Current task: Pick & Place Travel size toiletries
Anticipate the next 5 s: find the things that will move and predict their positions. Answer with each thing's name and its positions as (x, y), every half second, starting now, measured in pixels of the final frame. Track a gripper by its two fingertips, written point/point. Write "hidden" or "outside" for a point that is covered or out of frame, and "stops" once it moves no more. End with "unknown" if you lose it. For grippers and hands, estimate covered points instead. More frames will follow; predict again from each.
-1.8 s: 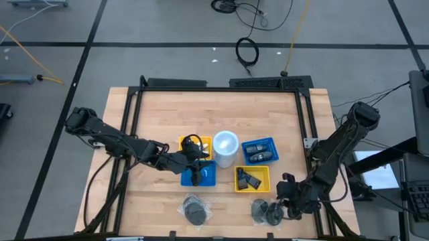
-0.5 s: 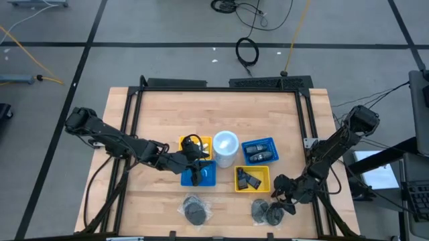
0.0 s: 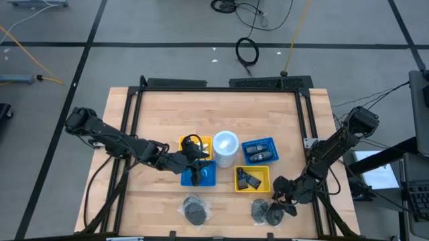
dark round pad in clear wrapper: (275, 214) (276, 216) (272, 214) (257, 201) (243, 185) (239, 178) (239, 177) (237, 167) (232, 154) (230, 149) (230, 148)
robot's left gripper: (211, 156)/(213, 162) (211, 156)/(213, 162) (211, 156)/(213, 162) (212, 155)/(214, 161) (218, 154)/(220, 160) (219, 153)/(220, 160) (220, 153)/(221, 160) (221, 151)/(223, 158) (223, 138)/(225, 145) (224, 141)/(226, 148) (225, 147)/(226, 155)
robot's right gripper: (275, 210)/(274, 201) (275, 207)/(275, 206) (275, 207)/(275, 206) (264, 200)/(264, 200) (251, 180)/(251, 180) (248, 175)/(248, 175) (248, 174)/(248, 174) (247, 165)/(247, 165) (242, 150)/(242, 150) (240, 153)/(240, 153) (241, 144)/(241, 144)

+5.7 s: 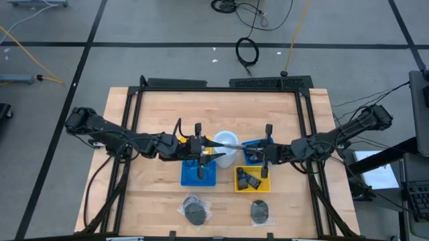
dark round pad in clear wrapper: (230, 147) (229, 147) (229, 148) (226, 150) (215, 157) (204, 165) (202, 169) (200, 172) stops
robot's left gripper: (225, 145)/(226, 153) (225, 143)/(226, 151) (224, 144)/(225, 150) (224, 147)/(224, 148) (210, 157)/(210, 157) (198, 168)/(198, 168) (200, 170)/(200, 170) (202, 172)/(202, 173) (197, 167)/(199, 175) (194, 163)/(197, 171) (192, 192)/(193, 200)
robot's right gripper: (241, 147)/(241, 147) (241, 148)/(241, 148) (241, 150)/(241, 150) (241, 150)/(241, 149) (241, 154)/(241, 148) (241, 157)/(242, 150) (246, 169)/(245, 163) (249, 177)/(248, 170) (251, 181)/(250, 174) stops

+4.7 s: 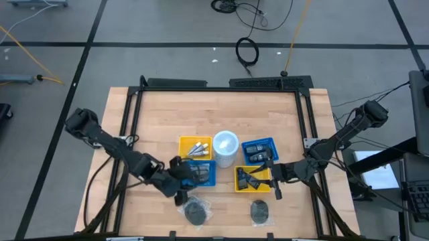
dark round pad in clear wrapper: (195, 214) (196, 214) (196, 215) (198, 218) (199, 221) (199, 222) (200, 222) (203, 226) (204, 223) (202, 204) (198, 178)
dark round pad in clear wrapper: (193, 207) (193, 207) (193, 207) (194, 208) (194, 208) (194, 208) (195, 209) (198, 211) (200, 212) stops
robot's left gripper: (195, 178)/(196, 186) (189, 195)/(192, 202) (186, 193)/(190, 199) (188, 199)/(191, 205) (193, 207)/(193, 208) (193, 204)/(193, 206) (194, 206)/(196, 212) (200, 220)/(201, 224) (201, 219)/(201, 219) (199, 199)/(199, 199) (195, 179)/(196, 179)

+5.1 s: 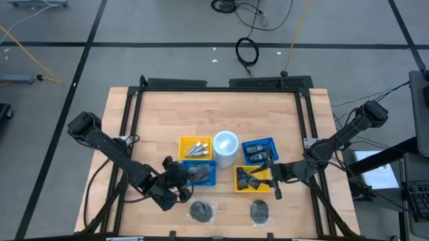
robot's left gripper: (194, 174)/(194, 174) (195, 170)/(195, 170) (197, 169)/(197, 169) (197, 168)/(198, 170) (194, 162)/(197, 168) (191, 185)/(193, 190) (186, 203)/(188, 207) (182, 209)/(186, 212) (187, 212)/(190, 215) (190, 210)/(193, 213) (194, 207)/(194, 208)

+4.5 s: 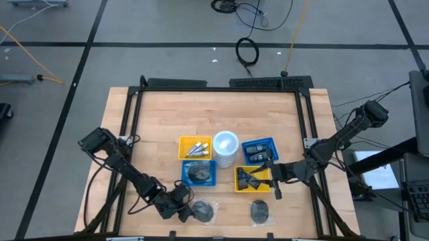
dark round pad in clear wrapper: (203, 212) (203, 207) (202, 203) (202, 199) (201, 185) (202, 172) stops
robot's left gripper: (190, 210)/(193, 213) (194, 207)/(194, 208) (200, 211)/(200, 211) (200, 201)/(200, 201) (198, 188)/(198, 188) (199, 173)/(199, 173) (199, 173)/(199, 173) (197, 172)/(198, 174) (191, 166)/(195, 172) (191, 161)/(195, 166) (192, 156)/(197, 161)
robot's right gripper: (251, 180)/(250, 174) (251, 180)/(250, 174) (251, 180)/(250, 174) (251, 180)/(250, 174) (251, 180)/(250, 173) (251, 180)/(250, 173) (251, 180)/(250, 173) (251, 180)/(250, 173) (251, 180)/(250, 173) (251, 180)/(250, 173) (263, 197)/(261, 191)

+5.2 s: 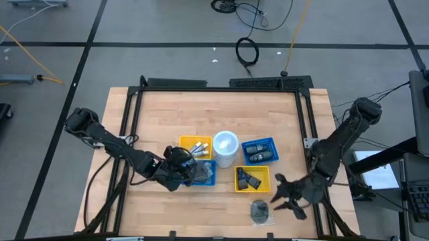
dark oval pad in clear wrapper: (260, 212) (260, 212) (260, 212) (260, 212) (260, 212) (262, 211) (257, 214) (250, 214) (241, 189) (231, 166) (225, 158)
robot's left gripper: (193, 158)/(197, 163) (204, 173)/(206, 180) (204, 173)/(206, 180) (204, 173)/(206, 180) (204, 173)/(205, 180) (203, 173)/(205, 180) (203, 172)/(205, 180) (203, 172)/(205, 180) (209, 169)/(211, 177) (216, 158)/(217, 166) (219, 154)/(220, 162)
robot's right gripper: (273, 209)/(271, 203) (278, 216)/(277, 211) (271, 213)/(272, 204) (269, 211)/(271, 203) (266, 210)/(267, 203) (266, 204)/(266, 204) (264, 207)/(264, 207) (258, 209)/(258, 209) (249, 186)/(249, 186) (243, 162)/(243, 162) (237, 152)/(237, 152)

